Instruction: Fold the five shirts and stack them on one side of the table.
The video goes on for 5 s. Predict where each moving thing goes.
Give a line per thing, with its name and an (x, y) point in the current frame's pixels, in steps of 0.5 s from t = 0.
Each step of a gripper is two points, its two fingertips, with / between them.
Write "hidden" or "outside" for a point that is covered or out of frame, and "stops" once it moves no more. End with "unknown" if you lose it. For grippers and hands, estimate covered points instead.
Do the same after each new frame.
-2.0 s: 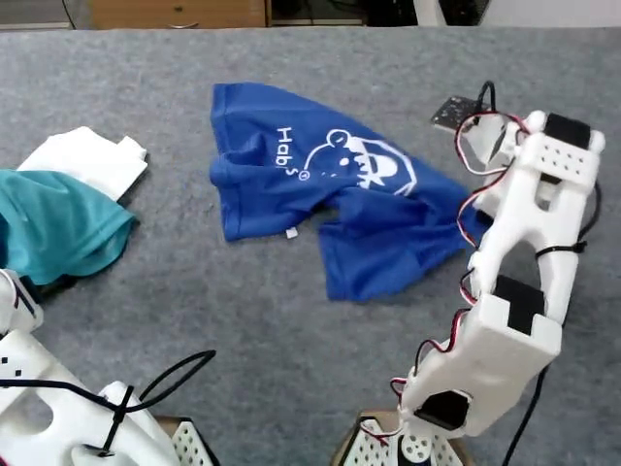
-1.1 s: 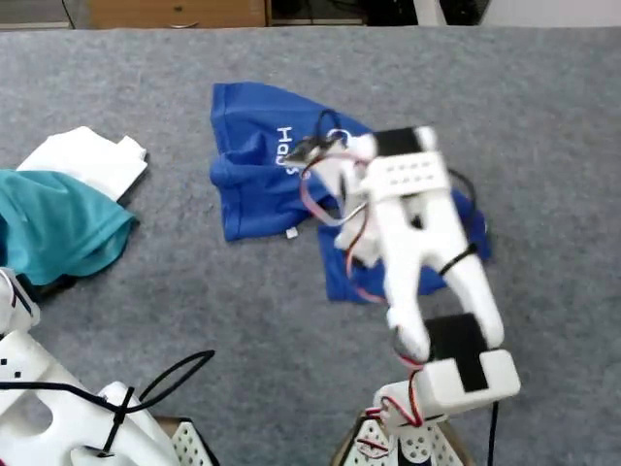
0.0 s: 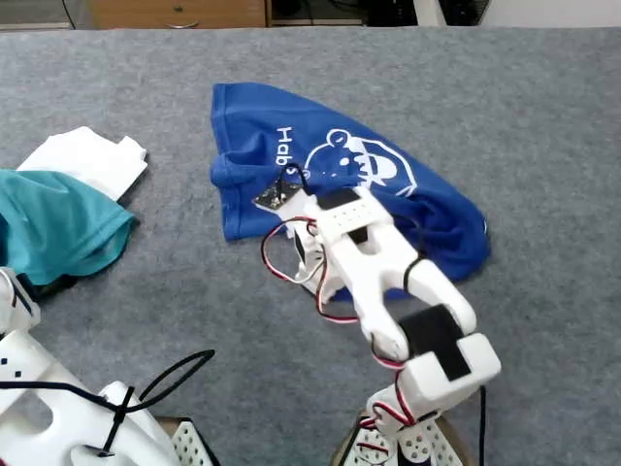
blue printed T-shirt: (337, 192) (337, 191) (337, 189) (337, 189) (342, 191) (359, 195) (359, 196) (359, 196) (359, 196) (361, 189) (364, 173)
left gripper: (33, 301)/(12, 303) (37, 299)/(15, 301) (42, 296)/(19, 300) (91, 290)/(67, 292) (193, 279)/(167, 276) (235, 277)/(210, 269) (277, 269)/(254, 258) (286, 259)/(264, 249) (286, 255)/(278, 251) (273, 219)/(266, 216) (233, 177)/(225, 173)
right gripper: (328, 293)/(343, 282) (339, 281)/(352, 273) (350, 269)/(361, 264) (400, 266)/(409, 262) (498, 272)/(505, 268) (546, 268)/(553, 263) (544, 270)/(551, 265) (544, 270)/(551, 265) (544, 270)/(551, 265) (544, 270)/(551, 265) (540, 216)/(547, 209)

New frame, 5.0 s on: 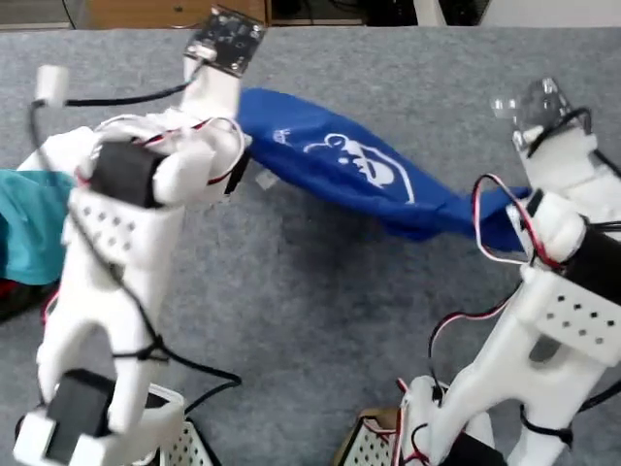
blue printed T-shirt: (364, 173) (370, 177) (370, 175) (355, 219) (357, 246) (350, 263) (315, 242) (319, 212) (328, 180) (333, 155) (336, 163)
left gripper: (233, 177)/(225, 173) (200, 149)/(189, 142) (142, 94)/(128, 82) (96, 115)/(76, 98) (80, 177)/(64, 161) (73, 218)/(62, 204) (104, 171)/(97, 161) (133, 115)/(127, 106) (163, 75)/(156, 67) (170, 47)/(163, 38) (173, 76)/(166, 68)
right gripper: (540, 216)/(547, 209) (569, 155)/(578, 146) outside outside outside outside (531, 87)/(536, 72) (481, 37)/(488, 22) (485, 10)/(494, 1) outside outside

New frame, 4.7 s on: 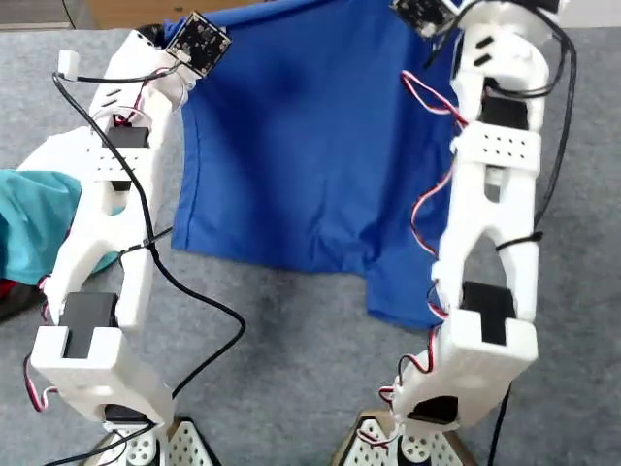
blue printed T-shirt: (335, 146) (336, 175) (337, 201) (335, 211) stops
left gripper: (169, 37)/(161, 28) (176, 103)/(169, 95) (182, 167)/(175, 159) (180, 224)/(172, 217) (176, 236)/(168, 229) (173, 237)/(163, 230) (169, 237)/(158, 230) (127, 197)/(102, 190) (174, 167)/(146, 165) (212, 165)/(185, 161) (210, 159)/(192, 156)
right gripper: outside outside (457, 97)/(466, 88) (459, 184)/(468, 176) (457, 222)/(467, 215) (453, 248)/(465, 242) (449, 275)/(463, 269) (464, 264)/(487, 250) (433, 199)/(459, 186) (402, 167)/(428, 156) (431, 163)/(450, 158)

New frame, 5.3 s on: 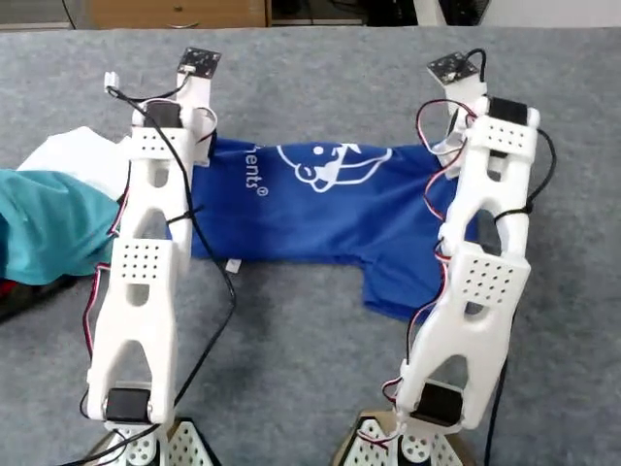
left gripper: (210, 155)/(196, 153) (214, 153)/(203, 151) (215, 150)/(202, 148) (209, 145)/(191, 144) (204, 141)/(180, 141) (212, 164)/(187, 161) (203, 219)/(182, 212) (195, 222)/(175, 214) (188, 211)/(167, 203) (217, 220)/(195, 212) (332, 272)/(312, 256)
right gripper: (449, 160)/(464, 158) (433, 160)/(446, 158) (427, 158)/(441, 156) (437, 153)/(454, 152) (446, 148)/(468, 148) (470, 179)/(494, 180) (443, 256)/(466, 252) (429, 274)/(453, 269) (419, 279)/(443, 271) (450, 273)/(475, 267) (470, 282)/(505, 274)

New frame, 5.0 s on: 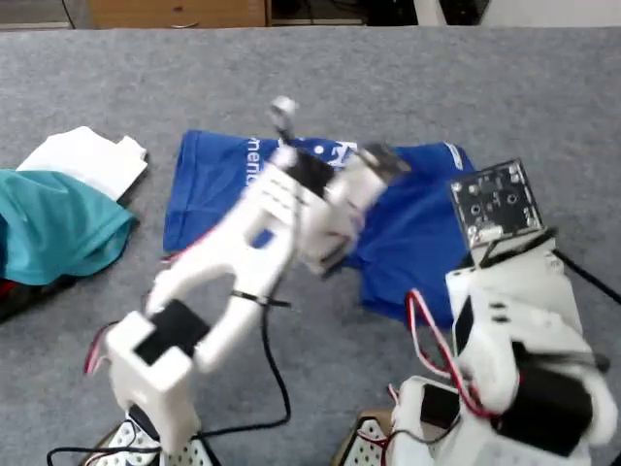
blue printed T-shirt: (332, 214) (332, 214) (332, 214) (331, 212) (329, 208) (326, 204) (323, 200) stops
left gripper: (332, 272)/(312, 256) (402, 321)/(387, 299) (427, 332)/(414, 311) (422, 324)/(413, 307) (424, 298)/(417, 285) (426, 271)/(420, 264) (416, 247)/(410, 240) (404, 228)/(399, 221) (399, 209)/(393, 202) (395, 197)/(387, 189) (397, 224)/(385, 209)
right gripper: (470, 282)/(505, 274) (467, 312)/(505, 304) (466, 317)/(504, 309) stops

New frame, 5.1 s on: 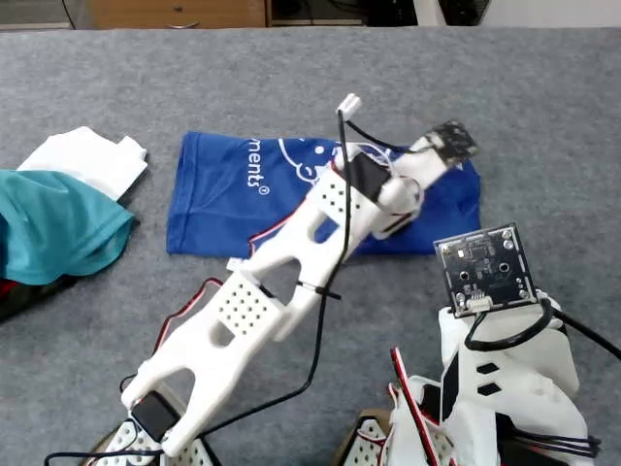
blue printed T-shirt: (322, 199) (322, 199) (322, 199) (322, 199) (322, 199) (322, 199) (322, 199) (322, 199) (326, 199) (333, 200) (340, 200)
left gripper: (398, 229)/(385, 214) (382, 228)/(372, 216) (380, 216)/(366, 204) (323, 176)/(302, 167) (227, 157)/(202, 155) (204, 168)/(176, 168) (195, 190)/(168, 187) (197, 200)/(177, 197) (211, 196)/(198, 194) (235, 191)/(223, 188) (259, 185)/(248, 183)
right gripper: (462, 317)/(500, 309) (462, 317)/(500, 309) (461, 314)/(498, 307) (455, 305)/(491, 298) (448, 300)/(484, 293) (446, 303)/(481, 295) (445, 304)/(480, 296) (445, 304)/(480, 296) (446, 303)/(481, 295) stops

